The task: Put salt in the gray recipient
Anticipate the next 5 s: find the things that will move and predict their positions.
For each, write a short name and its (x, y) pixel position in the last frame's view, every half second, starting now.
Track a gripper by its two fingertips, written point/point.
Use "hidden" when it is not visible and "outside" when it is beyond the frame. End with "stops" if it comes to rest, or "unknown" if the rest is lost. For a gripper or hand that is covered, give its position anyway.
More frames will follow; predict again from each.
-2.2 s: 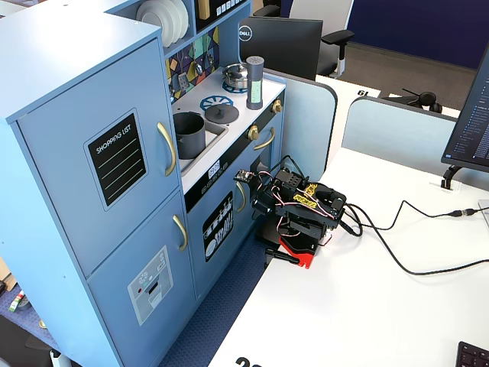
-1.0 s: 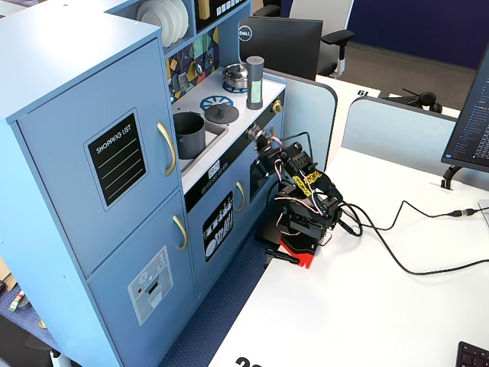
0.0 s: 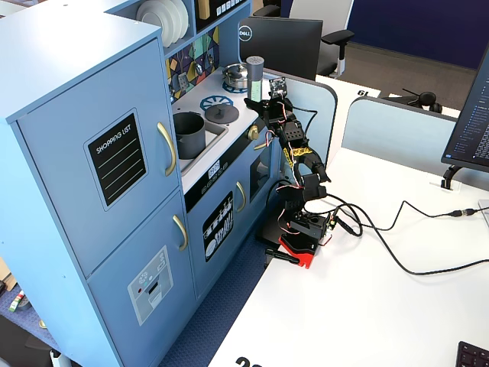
gray cylindrical salt shaker: (254, 83) (254, 83) (254, 83) (252, 82) (248, 78) (234, 78) (199, 88) (180, 97) (182, 98) (181, 103) (176, 103)
black robot gripper: (244, 99)/(267, 102) (241, 93)/(266, 93) (235, 86)/(261, 85) (230, 79)/(255, 80) (232, 72)/(252, 75) (224, 71)/(238, 77) (192, 75)/(202, 94) (176, 81)/(178, 110) (177, 85)/(174, 111) (176, 89)/(173, 114) (171, 88)/(168, 114)

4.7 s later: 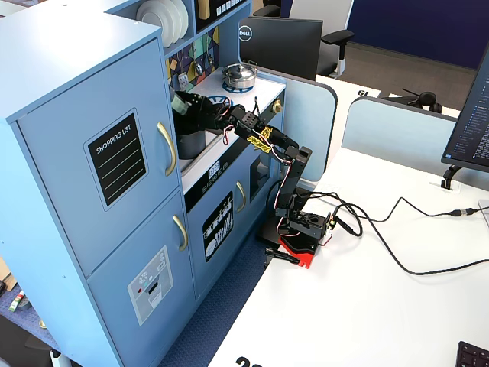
gray cylindrical salt shaker: (180, 105) (173, 102) (180, 105) (178, 104) (176, 102) (179, 91) (218, 78) (248, 75) (253, 81) stops
black robot gripper: (175, 91)/(172, 115) (168, 86)/(166, 112) (175, 91)/(172, 115) (172, 90)/(170, 115) (170, 87)/(168, 113) (177, 74)/(179, 99) (210, 68)/(223, 80) (235, 71)/(254, 73) (240, 78)/(258, 79) (239, 80)/(259, 81) (237, 99)/(259, 103)

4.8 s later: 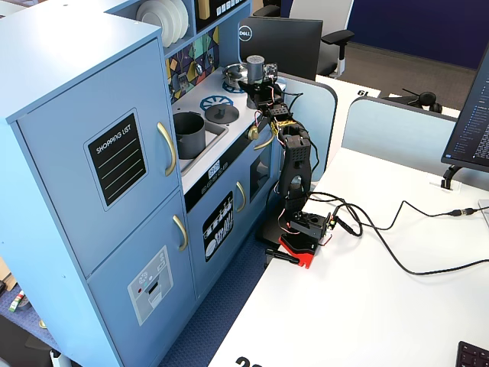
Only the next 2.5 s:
black robot gripper: (238, 82)/(261, 83) (236, 125)/(257, 133) (235, 168)/(252, 183) (241, 200)/(251, 210) (250, 218)/(252, 220) (251, 219)/(254, 220)

